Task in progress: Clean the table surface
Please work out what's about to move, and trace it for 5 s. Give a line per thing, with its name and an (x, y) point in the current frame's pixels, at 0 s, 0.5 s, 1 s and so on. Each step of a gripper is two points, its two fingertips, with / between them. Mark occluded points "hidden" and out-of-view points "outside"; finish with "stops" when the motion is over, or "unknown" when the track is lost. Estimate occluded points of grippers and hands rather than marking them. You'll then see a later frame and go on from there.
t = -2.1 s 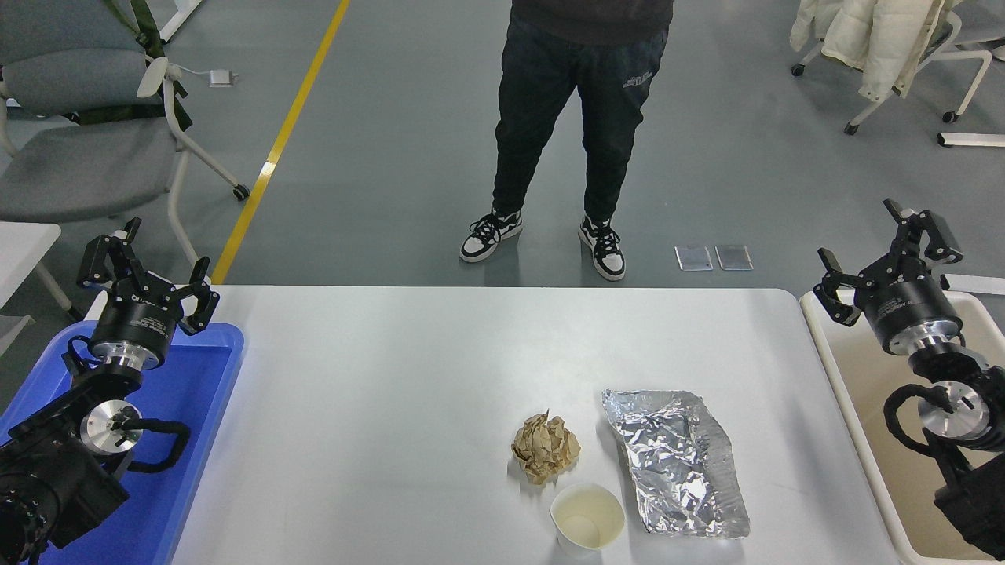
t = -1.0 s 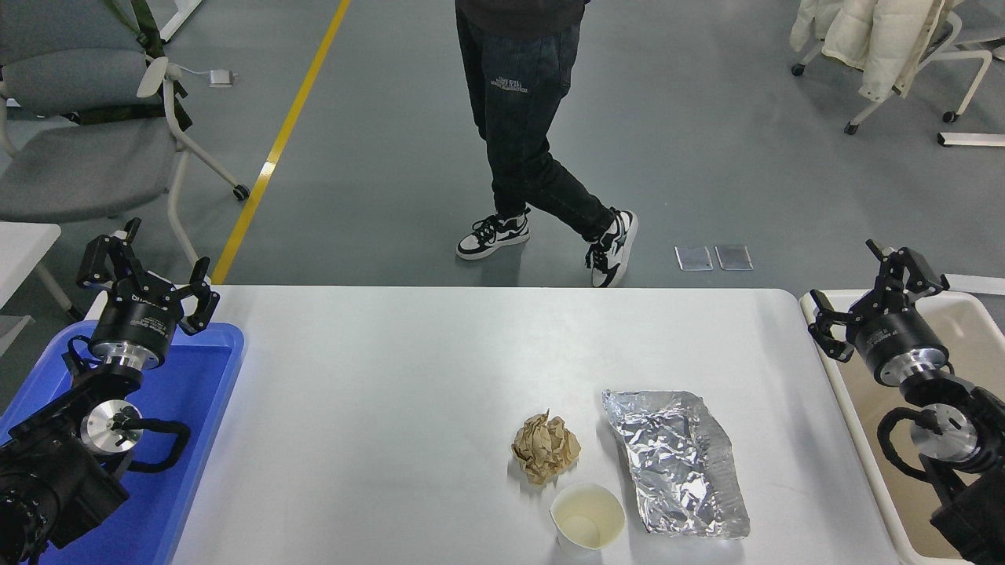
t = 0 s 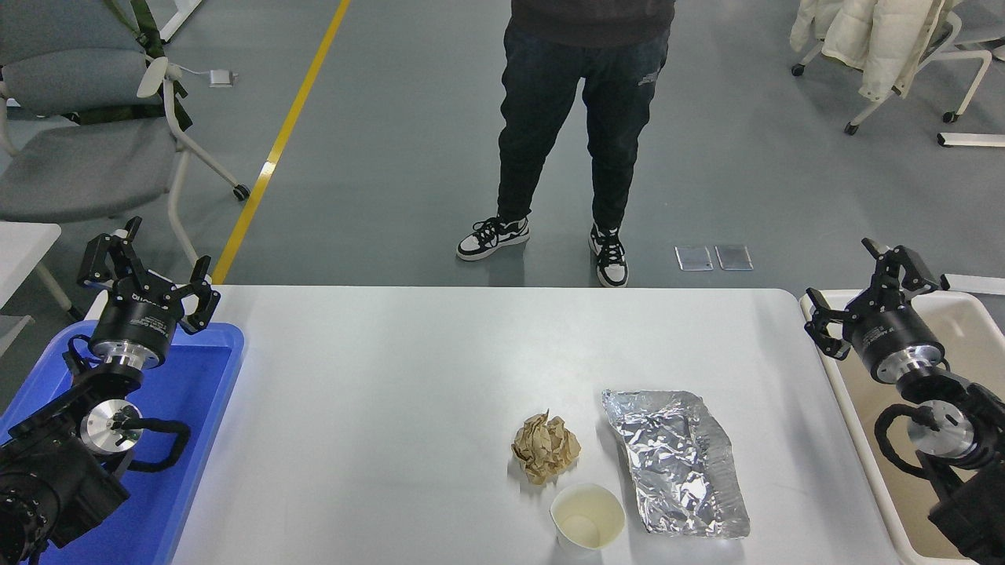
white paper cup: (586, 526) (586, 526) (586, 526) (586, 526) (586, 526) (586, 526) (586, 526) (586, 526) (586, 526) (586, 524) (600, 483)
robot's right gripper: (874, 237)/(819, 282) (867, 244)/(812, 288) (814, 200)/(786, 258) (697, 250)/(710, 296) (634, 364)/(675, 369) (634, 491)/(675, 461) (630, 495)/(682, 476) (589, 502)/(646, 488) (572, 527)/(624, 510) (597, 520)/(597, 520) (604, 493)/(604, 493)

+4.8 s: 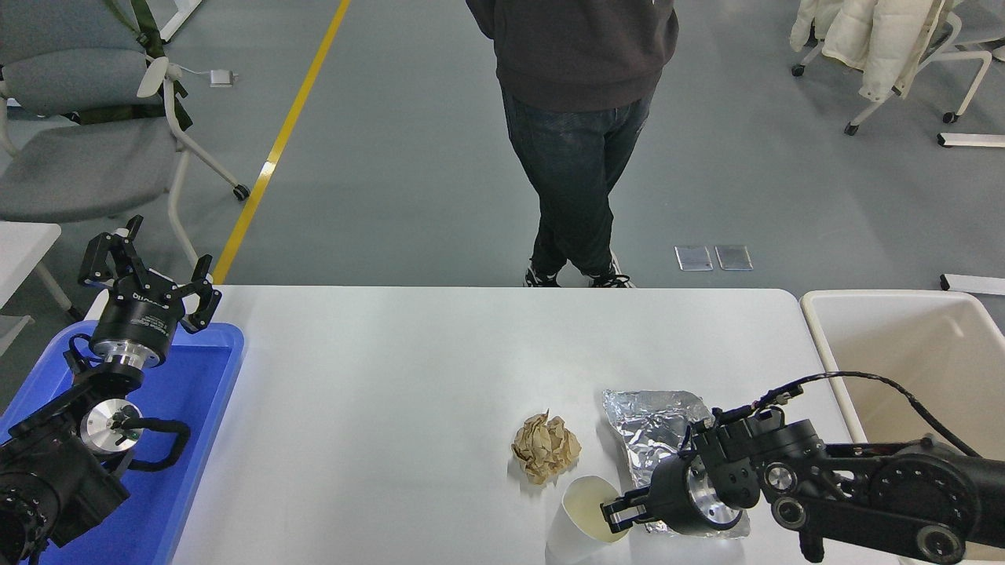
white paper cup: (586, 521) (618, 440) (655, 379) (714, 335) (810, 295) (908, 272) (958, 299) (969, 331) (985, 384) (991, 407) (992, 414)
robot's right gripper: (598, 513)/(598, 513) (621, 450)/(621, 450) (669, 377)/(669, 377) (729, 325)/(729, 325) (835, 286)/(835, 286) (938, 276)/(938, 276) (1000, 303)/(1000, 303) (998, 351)/(998, 351) outside outside outside

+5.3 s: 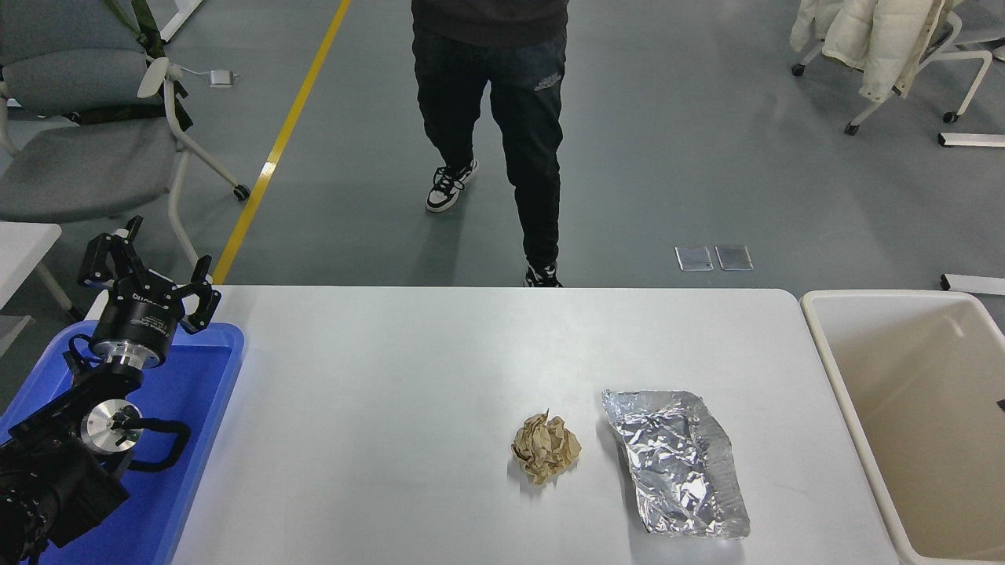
robot's right gripper: outside outside outside/(989, 382) (951, 244)/(891, 289) (871, 223)/(806, 261) (831, 230)/(774, 271) (795, 229)/(762, 285) (730, 263)/(741, 321) (655, 343)/(702, 367) (678, 418)/(732, 406) (669, 433)/(718, 418)

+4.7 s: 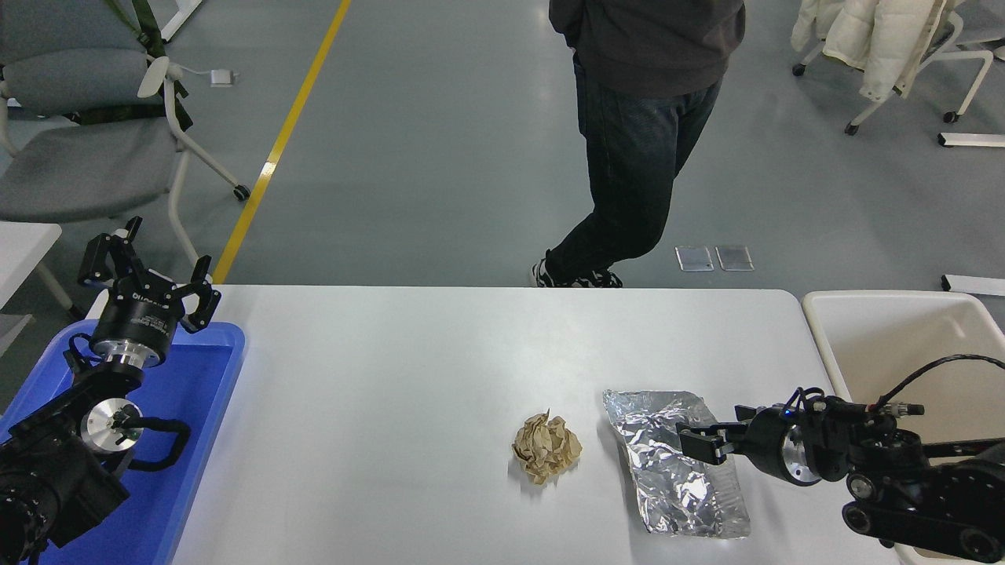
silver foil bag: (678, 461) (678, 461) (677, 461) (666, 436) (668, 417) (697, 379) (744, 327) (790, 302) (908, 304) (982, 340) (986, 385)
robot's right gripper: (673, 431)/(727, 415) (670, 434)/(719, 420) (687, 430)/(703, 426) (699, 429)/(699, 429) (697, 410)/(697, 410) (731, 372)/(731, 372) (787, 304)/(787, 304) (816, 284)/(816, 284) (950, 303)/(950, 303) outside outside

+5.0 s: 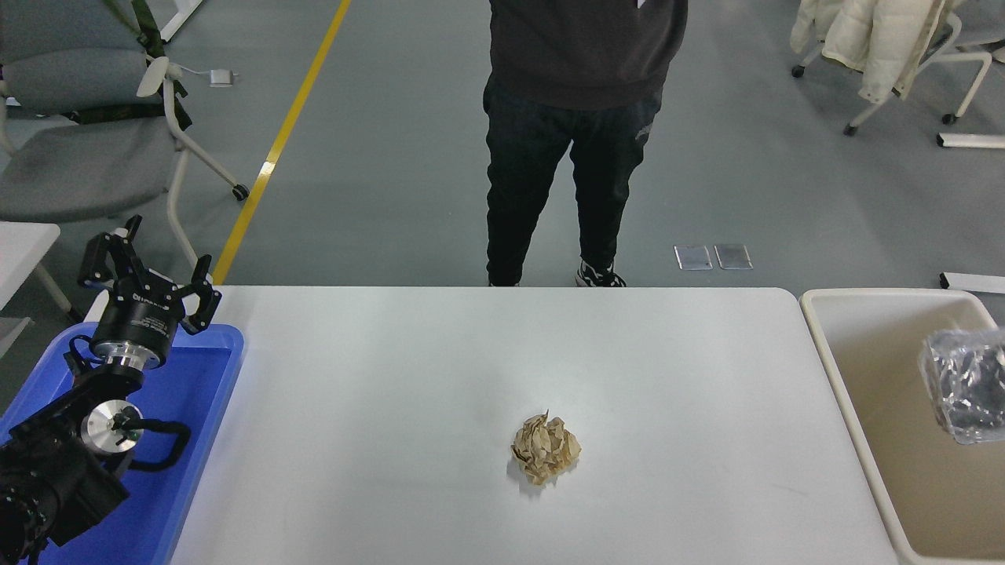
silver foil bag: (986, 386) (964, 399) (947, 401) (901, 438) hidden hidden hidden hidden hidden hidden hidden
robot's right gripper: outside outside (1000, 442)/(1000, 442) (980, 410)/outside (994, 397)/outside (958, 331)/(945, 389) (871, 265)/(818, 310) (835, 240)/(777, 278) (793, 243)/(749, 288) (711, 255)/(703, 315) (602, 320)/(645, 363)

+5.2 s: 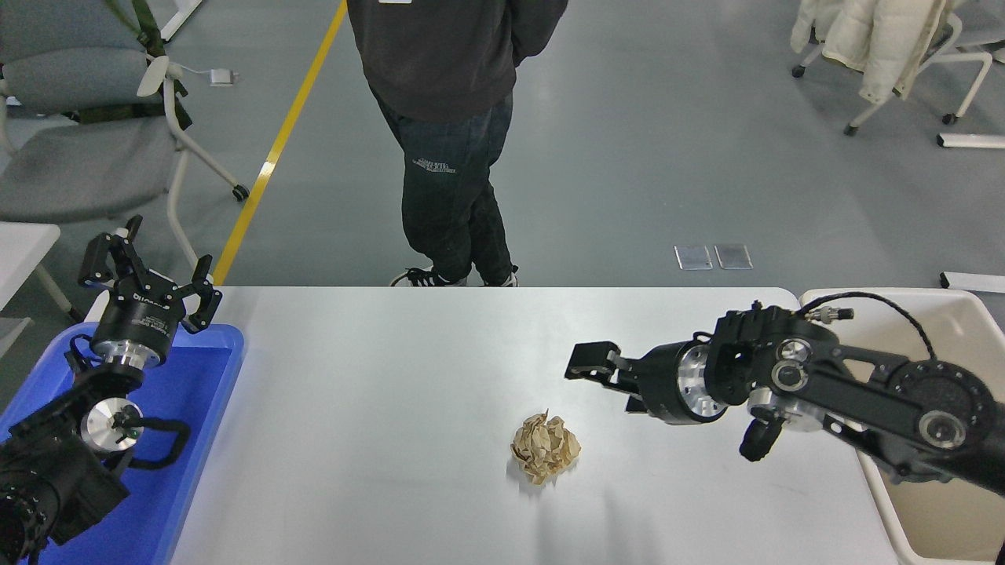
crumpled brown paper ball: (545, 449) (545, 449) (545, 449) (545, 449) (545, 449) (545, 449) (545, 448) (544, 445) (542, 442) (519, 428) (484, 410)
robot's right gripper: (569, 363)/(622, 397) (493, 426)/(558, 432) (500, 426)/(563, 426) (523, 436)/(584, 438) (515, 424)/(576, 431) (513, 419)/(574, 428) (497, 423)/(557, 435) (503, 426)/(560, 432) (514, 440)/(543, 440) (525, 436)/(525, 436) (461, 413)/(461, 413)

